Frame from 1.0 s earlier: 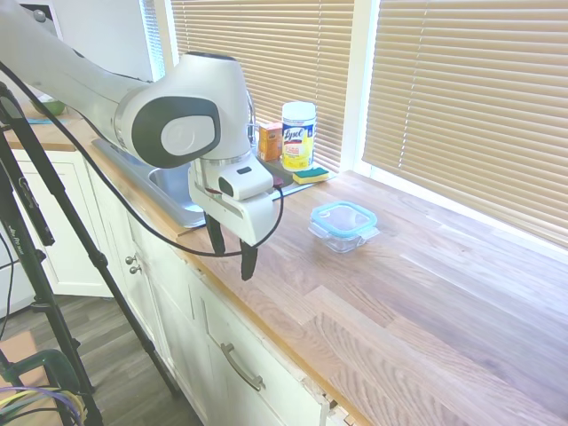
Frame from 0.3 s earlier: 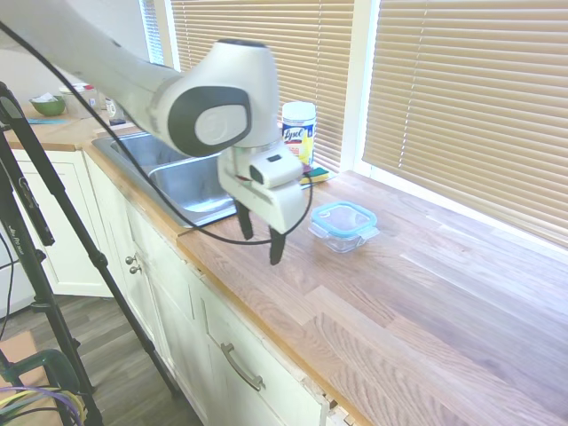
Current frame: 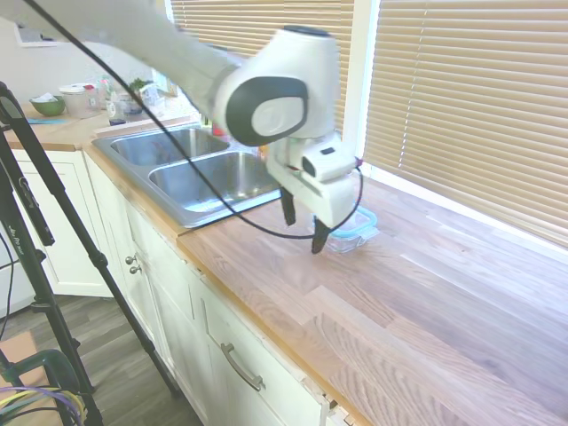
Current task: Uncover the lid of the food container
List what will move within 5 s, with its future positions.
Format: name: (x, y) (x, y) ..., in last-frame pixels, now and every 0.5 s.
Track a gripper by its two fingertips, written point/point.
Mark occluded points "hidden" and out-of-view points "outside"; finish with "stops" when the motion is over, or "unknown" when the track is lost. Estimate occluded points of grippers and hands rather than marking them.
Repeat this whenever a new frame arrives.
clear lid with blue rim: (343, 219) (343, 219) (343, 219) (343, 219) (343, 219) (343, 219) (343, 219) (343, 219) (342, 216) (341, 212) (340, 199)
gripper: (319, 247)/(296, 222) (359, 237)/(340, 206) (370, 251)/(357, 216) (370, 248)/(358, 213) (374, 258)/(364, 222) (373, 252)/(363, 217) (371, 250)/(361, 216) (369, 246)/(363, 225) (368, 236)/(366, 229) (366, 222)/(366, 222) (360, 186)/(360, 186)

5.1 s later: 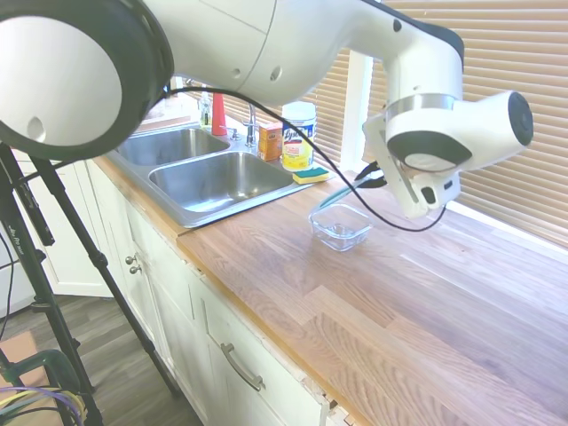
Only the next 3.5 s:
clear lid with blue rim: (339, 194) (319, 188) (292, 194) (282, 209) (273, 224) (260, 236) stops
gripper: (354, 176)/(354, 176) (322, 158)/(322, 158) (299, 173)/(299, 173) (283, 168)/(283, 168) (251, 205)/(251, 205) (231, 228)/(231, 228) (232, 228)/(232, 228) (240, 210)/(229, 208)

